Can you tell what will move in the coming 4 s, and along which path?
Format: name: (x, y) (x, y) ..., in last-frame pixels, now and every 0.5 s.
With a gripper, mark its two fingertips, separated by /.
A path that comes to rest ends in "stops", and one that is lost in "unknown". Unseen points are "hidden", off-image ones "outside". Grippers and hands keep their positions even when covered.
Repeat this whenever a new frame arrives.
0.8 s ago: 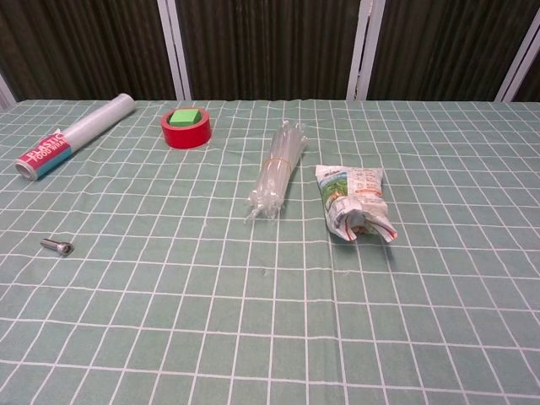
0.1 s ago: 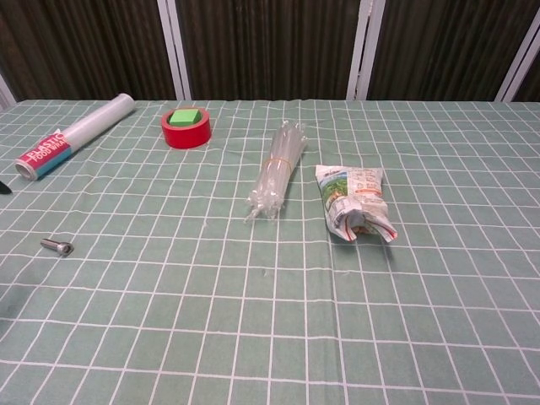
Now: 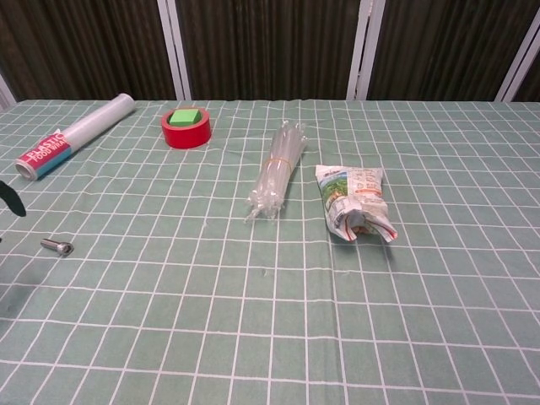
metal bolt: (57, 246) (57, 246) (62, 242) (65, 240) (68, 238) (76, 234) (85, 236) (87, 240) (87, 240)
gripper: (24, 215)/(1, 240) (59, 223)/(48, 235) (61, 237)/(51, 249) (59, 234)/(53, 244) (60, 230)/(56, 238) (69, 221)/(64, 229) (82, 222)/(75, 230) (85, 212)/(68, 236) (70, 176)/(32, 244)

